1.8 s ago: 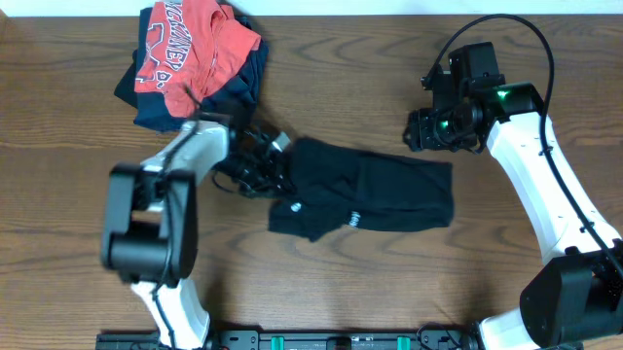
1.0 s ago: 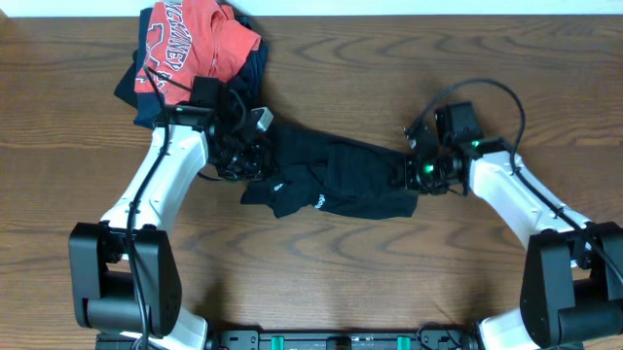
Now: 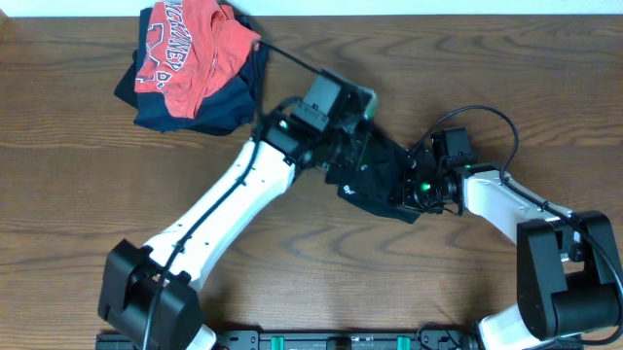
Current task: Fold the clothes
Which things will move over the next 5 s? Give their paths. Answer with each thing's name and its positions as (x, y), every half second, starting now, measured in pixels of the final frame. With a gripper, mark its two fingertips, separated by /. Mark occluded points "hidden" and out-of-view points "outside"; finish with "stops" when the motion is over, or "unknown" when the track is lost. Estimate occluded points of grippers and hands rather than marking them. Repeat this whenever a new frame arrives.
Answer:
black garment with white logos: (375, 172) (369, 164) (364, 156) (371, 156) (379, 159) stops
robot's left gripper: (363, 147)/(365, 148) (334, 130)/(335, 131) (335, 123)/(336, 124) (381, 154)/(383, 155) (384, 146)/(422, 174) (299, 85)/(348, 94) (276, 104)/(325, 109) (251, 104)/(300, 103) (244, 109)/(293, 106) stops
robot's right gripper: (391, 201)/(391, 201) (397, 175)/(397, 175) (413, 159)/(413, 159) (481, 113)/(481, 113) (509, 98)/(509, 98) (472, 125)/(483, 128) (385, 164)/(404, 159) (358, 197)/(376, 187) (375, 179)/(393, 171) (371, 189)/(387, 181) (361, 147)/(393, 136)

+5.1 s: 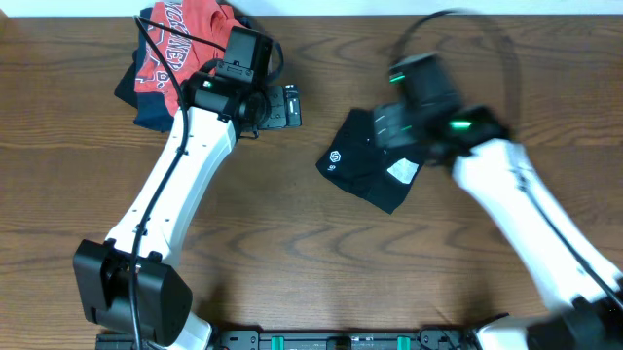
black garment with white logos: (376, 158) (376, 158) (376, 158) (376, 157) (371, 153) (364, 148) (358, 143) (356, 142) (356, 142) (357, 140) (349, 139)
robot's left gripper: (244, 112)/(293, 108) (317, 110)/(361, 128) (377, 156)/(408, 188) (391, 158)/(420, 190) (386, 152)/(415, 183) (383, 155)/(385, 156) (370, 151)/(372, 153) (367, 150)/(374, 157) (367, 150)/(375, 158) (368, 147)/(377, 156) (363, 147)/(364, 149)
robot's right gripper: (380, 121)/(418, 113) (487, 96)/(535, 112) (491, 98)/(538, 116) stops

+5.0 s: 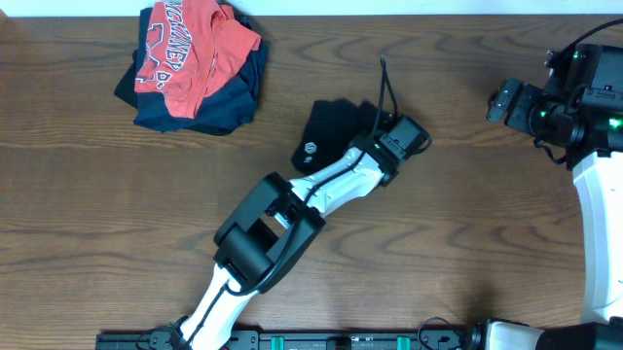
black garment with white logos: (349, 139) (326, 98) (261, 43) (183, 18) (157, 17) (178, 25) (195, 30) stops
robot's left gripper: (363, 147)/(364, 149) (325, 90)/(327, 92) outside outside outside (206, 14)/(208, 16) (207, 27)/(238, 46) outside outside (146, 28)/(188, 15) (122, 18)/(171, 3)
robot's right gripper: (492, 98)/(540, 116) (491, 93)/(539, 111) (490, 91)/(538, 109) (490, 90)/(537, 107) (490, 89)/(537, 105) (491, 88)/(537, 104) (491, 88)/(538, 104) (490, 91)/(537, 108) (489, 94)/(536, 110) (488, 97)/(535, 113) (494, 74)/(545, 85)

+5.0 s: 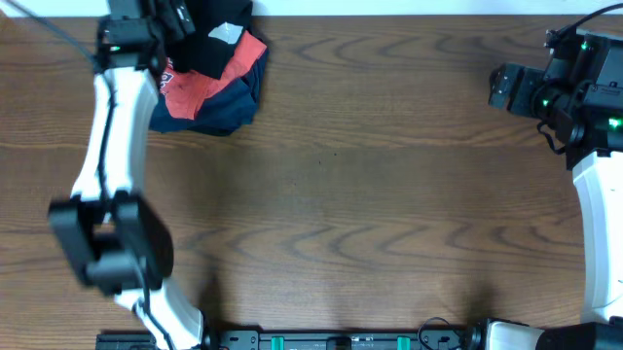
robot's left gripper: (122, 18)/(171, 3) (130, 65)/(190, 54) (135, 91)/(194, 81) (134, 86)/(193, 76) (124, 106)/(184, 95) (142, 177)/(196, 169) (150, 191)/(202, 184) (159, 195)/(210, 190) (163, 198)/(213, 194) stops
robot's right gripper: (494, 74)/(545, 85) (501, 64)/(554, 74) (498, 76)/(550, 86) stops

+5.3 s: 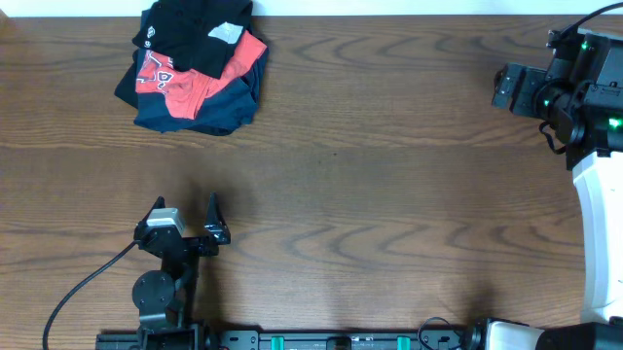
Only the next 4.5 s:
robot's right gripper: (498, 76)/(551, 86) (496, 77)/(550, 87) (494, 118)/(557, 121) (459, 189)/(513, 187) (450, 199)/(502, 193) stops

